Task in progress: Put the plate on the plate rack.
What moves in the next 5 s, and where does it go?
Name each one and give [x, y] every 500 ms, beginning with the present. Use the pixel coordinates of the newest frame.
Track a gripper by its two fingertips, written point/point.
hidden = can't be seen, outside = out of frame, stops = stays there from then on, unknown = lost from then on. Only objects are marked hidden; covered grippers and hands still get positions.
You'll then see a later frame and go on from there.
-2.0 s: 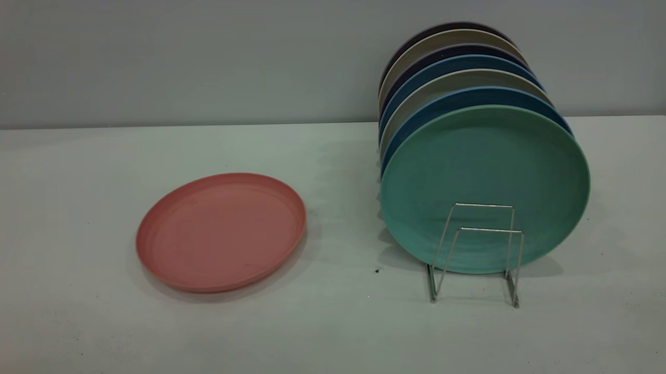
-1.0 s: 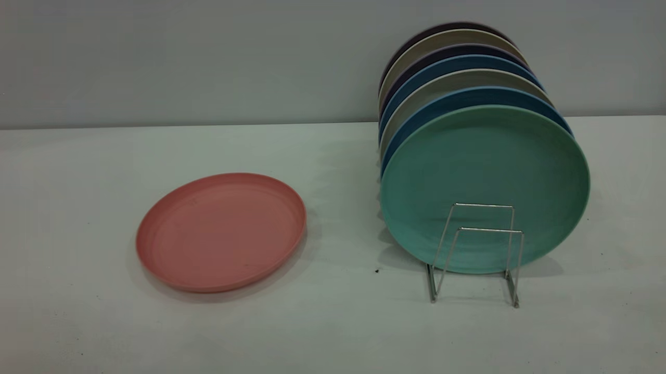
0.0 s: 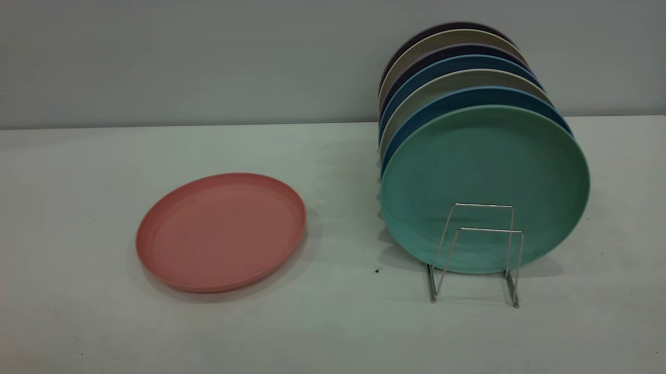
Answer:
pink plate: [222, 232] [222, 232] [222, 232] [222, 232] [222, 232] [222, 232] [223, 232] [224, 232] [230, 236] [232, 181] [231, 108]
robot's left gripper: outside outside [1, 142]/[33, 134] [56, 184]/[90, 174] [96, 209]/[126, 198] [113, 219]/[142, 209] [141, 219]/[168, 210] [149, 233]/[173, 225] [161, 229]/[162, 229] [162, 207]/[162, 207] [155, 98]/[155, 98]

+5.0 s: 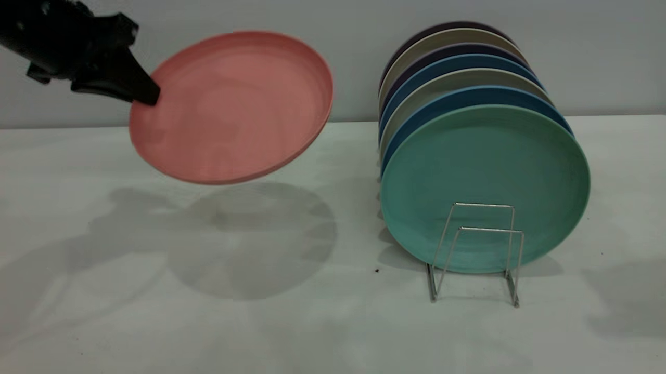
pink plate: [231, 108] [265, 115] [343, 125] [374, 133] [383, 141] [403, 156] [430, 172] [458, 188] [482, 170] [505, 144] [511, 107]
robot's left gripper: [155, 98]/[155, 98] [182, 106]/[183, 106] [246, 107]/[247, 107] [281, 112]/[281, 112] [281, 122]/[282, 122] [311, 131]/[312, 131] [331, 149]/[332, 149] [328, 151]/[339, 149] [308, 127]/[337, 118] [259, 75]/[287, 62] [254, 78]/[282, 66]
robot's right gripper: outside outside/[641, 5] [585, 65]/[603, 81] [505, 144]/[526, 155] [495, 140]/[516, 151] [485, 158]/[504, 169] [493, 161]/[501, 165] [504, 172]/[511, 174] [529, 186]/[536, 184] [550, 137]/[554, 131] [541, 66]/[542, 56]

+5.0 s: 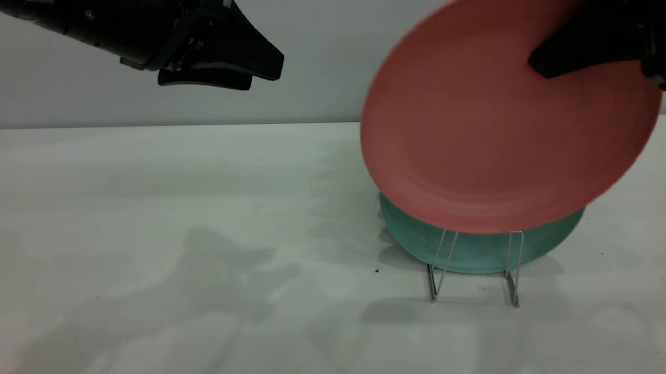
pink plate: [511, 107] [519, 82] [512, 121] [509, 147] [503, 176] [495, 207] [493, 209] stops
robot's left gripper: [254, 78]/[282, 66] [253, 78]/[281, 67] [253, 78]/[281, 68] [253, 78]/[281, 68] [253, 78]/[281, 68] [253, 79]/[281, 68] [252, 79]/[281, 68] [230, 60]/[258, 50] outside outside outside
robot's right gripper: [541, 66]/[542, 56] [542, 39]/[542, 27] [531, 80]/[531, 68] [525, 106]/[525, 95] [522, 123]/[522, 113] [521, 129]/[521, 107] [521, 134]/[520, 106] [556, 54]/[563, 20] outside outside outside

